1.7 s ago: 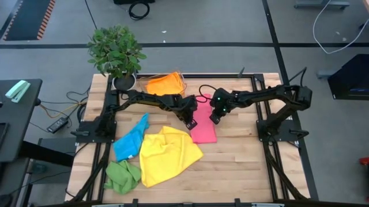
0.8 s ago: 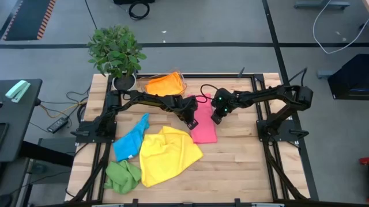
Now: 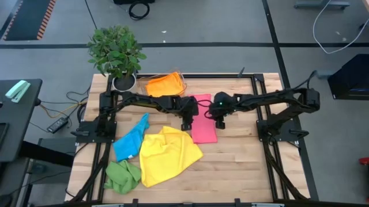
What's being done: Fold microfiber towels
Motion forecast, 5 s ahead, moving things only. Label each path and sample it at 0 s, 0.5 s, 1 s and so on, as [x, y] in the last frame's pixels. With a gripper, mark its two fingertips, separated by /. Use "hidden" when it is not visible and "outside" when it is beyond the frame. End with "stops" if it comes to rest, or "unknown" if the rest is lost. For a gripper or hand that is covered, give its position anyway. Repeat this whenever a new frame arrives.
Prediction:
pink microfiber towel: [202, 118] [202, 118] [202, 119] [202, 119] [203, 115] [207, 104] [208, 104] [207, 124] [209, 135] stops
robot's left gripper: [193, 113]/[193, 120] [192, 115]/[194, 122] [191, 118]/[192, 124] [189, 121]/[190, 123] [192, 115]/[192, 116] [199, 97]/[199, 98] [197, 85]/[197, 85] [191, 133]/[191, 134] [185, 132]/[186, 139] [159, 145]/[159, 148] [167, 142]/[167, 142]
robot's right gripper: [209, 119]/[209, 114] [211, 119]/[211, 113] [210, 123]/[210, 117] [212, 121]/[211, 120] [214, 112]/[214, 112] [220, 101]/[220, 101] [219, 90]/[219, 90] [214, 141]/[214, 140] [215, 152]/[215, 147] [214, 147]/[216, 143] [219, 143]/[222, 141]

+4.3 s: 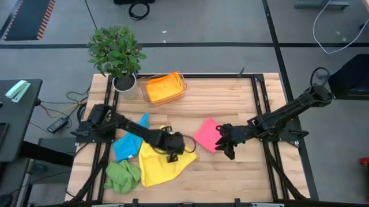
robot's left gripper: [171, 144]/[172, 149] [159, 141]/[160, 143] [173, 135]/[174, 136] [148, 134]/[150, 138] [193, 116]/[196, 120] [200, 114]/[204, 118] [206, 116]/[209, 119] [206, 116]/[209, 119] [208, 118]/[210, 120] [209, 118]/[209, 118] [210, 117]/[210, 117]
robot's right gripper: [215, 149]/[216, 144] [214, 147]/[217, 144] [229, 132]/[233, 130] [231, 129]/[235, 128] [228, 131]/[231, 131] [227, 130]/[230, 131] [226, 130]/[229, 131] [225, 130]/[229, 132] [225, 130]/[228, 131] [227, 129]/[228, 130] [220, 130]/[221, 130]

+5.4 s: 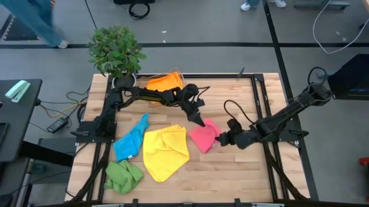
robot's left gripper: [205, 126]/[205, 126] [199, 131]/[199, 131] [204, 124]/[204, 124] [205, 124]/[205, 124] [207, 124]/[207, 124] [210, 124]/[210, 124] [205, 124]/[205, 125] [212, 119]/[212, 120] [210, 117]/[210, 120] [197, 112]/[198, 116] [195, 132]/[196, 134]
robot's right gripper: [215, 138]/[216, 138] [214, 147]/[215, 147] [219, 142]/[220, 142] [221, 137]/[222, 137] [220, 139]/[225, 140] [218, 139]/[224, 140] [217, 139]/[222, 140] [216, 136]/[218, 137] [215, 136]/[216, 136] [214, 133]/[216, 133] [208, 121]/[210, 120]

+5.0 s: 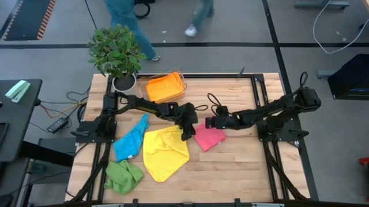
pink microfiber towel: [209, 135] [208, 134] [203, 132] [199, 129] [198, 129] [198, 129] [198, 128] [199, 129] [200, 131] [203, 121] [191, 107]
robot's left gripper: [195, 132]/[196, 134] [191, 136]/[191, 136] [197, 127]/[197, 128] [189, 125]/[189, 126] [184, 118]/[187, 121] [183, 123]/[186, 127] [184, 125]/[184, 126] [183, 123]/[186, 126] [180, 119]/[183, 121] [182, 113]/[184, 116] [180, 93]/[181, 97]
robot's right gripper: [208, 121]/[210, 120] [211, 120]/[212, 120] [211, 119]/[212, 119] [211, 135]/[212, 134] [211, 133]/[212, 132] [210, 129]/[211, 128] [207, 116]/[211, 115] [201, 120]/[207, 119] [203, 122]/[204, 122] [204, 111]/[204, 111] [196, 101]/[196, 101]

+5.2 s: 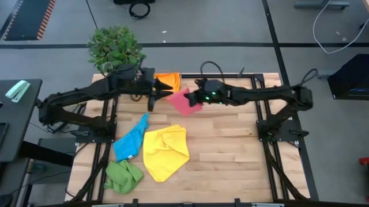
pink microfiber towel: [184, 102] [160, 85] [155, 80] [158, 82] [160, 82] [161, 82] [162, 82] [165, 83] stops
robot's left gripper: [173, 89]/[173, 93] [161, 92]/[161, 94] [161, 94]/[161, 96] [161, 94]/[160, 96] [161, 94]/[161, 95] [161, 94]/[161, 95] [160, 90]/[160, 90] [160, 89]/[160, 90] [155, 102]/[155, 103] [158, 136]/[158, 139] [163, 133]/[163, 141]
robot's right gripper: [185, 95]/[185, 95] [161, 74]/[161, 74] [151, 72]/[151, 72] [164, 74]/[164, 75] [164, 73]/[168, 74] [164, 75]/[166, 75] [170, 80]/[170, 80] [179, 83]/[179, 83] [188, 79]/[188, 79] [197, 120]/[197, 119] [188, 134]/[188, 130]

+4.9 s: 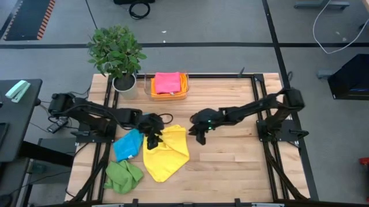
yellow microfiber towel: [165, 152] [174, 149] [183, 147] [193, 144] [193, 145] [193, 145] [193, 145] [193, 145] [193, 144] [195, 139] [202, 83]
robot's left gripper: [162, 135]/[163, 141] [164, 132]/[163, 140] [163, 132]/[163, 140] [175, 124]/[174, 132] [192, 114]/[193, 121] [206, 106]/[203, 113] [204, 107]/[201, 113] [203, 107]/[202, 111] [202, 109]/[202, 109] [194, 103]/[194, 104] [183, 62]/[183, 62]
robot's right gripper: [189, 134]/[189, 131] [183, 137]/[184, 131] [191, 133]/[191, 133] [229, 140]/[229, 140] [232, 144]/[232, 144] [231, 144]/[231, 144] [231, 144]/[231, 144] [231, 144]/[231, 144] [230, 143]/[230, 143] [234, 130]/[234, 130] [235, 79]/[235, 79]

